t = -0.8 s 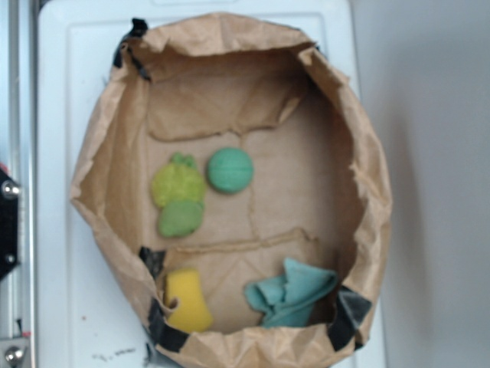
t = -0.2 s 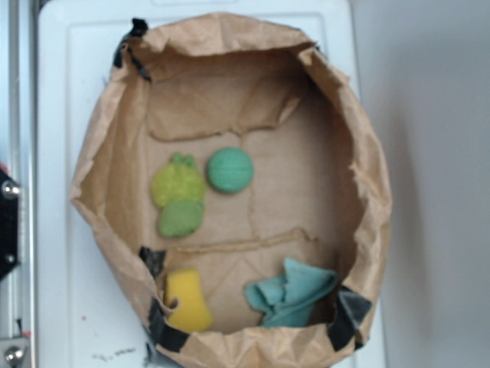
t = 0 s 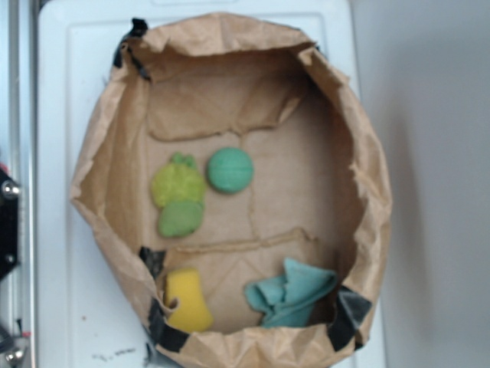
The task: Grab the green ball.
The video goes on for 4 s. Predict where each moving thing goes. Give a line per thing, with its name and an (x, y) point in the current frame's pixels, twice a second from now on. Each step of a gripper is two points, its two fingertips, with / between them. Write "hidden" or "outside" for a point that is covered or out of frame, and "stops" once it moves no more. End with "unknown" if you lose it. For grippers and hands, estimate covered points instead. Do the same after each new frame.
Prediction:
black robot gripper: outside outside (121, 137)/(186, 147) (201, 141)/(261, 151) (253, 144)/(310, 153) (255, 148)/(309, 158) (251, 149)/(303, 159) (247, 149)/(302, 159) (243, 149)/(306, 159)

